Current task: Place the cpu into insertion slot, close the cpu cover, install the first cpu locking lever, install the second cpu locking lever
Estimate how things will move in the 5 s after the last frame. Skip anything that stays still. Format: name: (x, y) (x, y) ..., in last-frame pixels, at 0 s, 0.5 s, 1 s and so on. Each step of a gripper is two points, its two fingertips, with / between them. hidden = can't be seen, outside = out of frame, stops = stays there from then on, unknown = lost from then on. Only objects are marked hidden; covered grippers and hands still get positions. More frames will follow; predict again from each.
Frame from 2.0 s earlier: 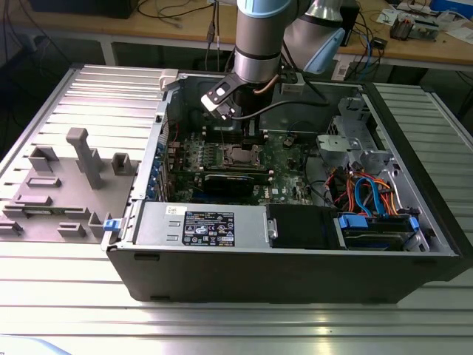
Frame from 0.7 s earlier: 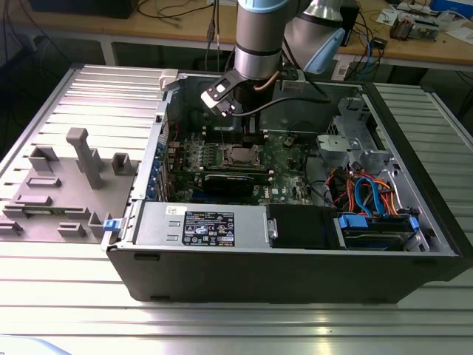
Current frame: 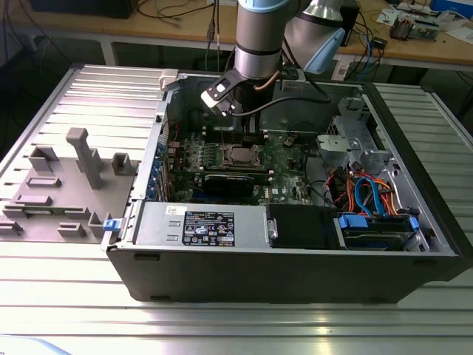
gripper: (236, 145)/(236, 145) (236, 145)/(236, 145) (236, 145)/(236, 145) (236, 145)/(236, 145) (236, 143)/(236, 142) (237, 139)/(237, 139) (237, 135)/(237, 135) stops

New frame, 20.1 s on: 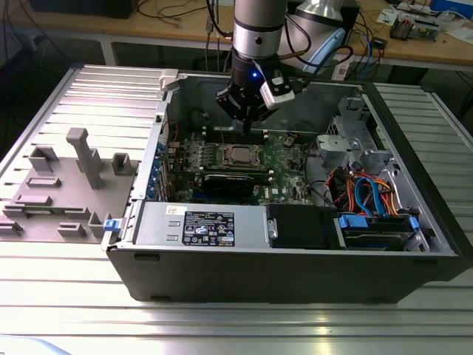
gripper: (235, 133)/(235, 133) (235, 133)/(235, 133) (235, 133)/(235, 133) (235, 133)/(234, 133) (230, 133)/(229, 133) (224, 133)/(224, 133) (224, 133)/(224, 133) (224, 133)/(224, 133) (224, 133)/(224, 133) (219, 133)/(218, 133) (216, 133)/(216, 133)

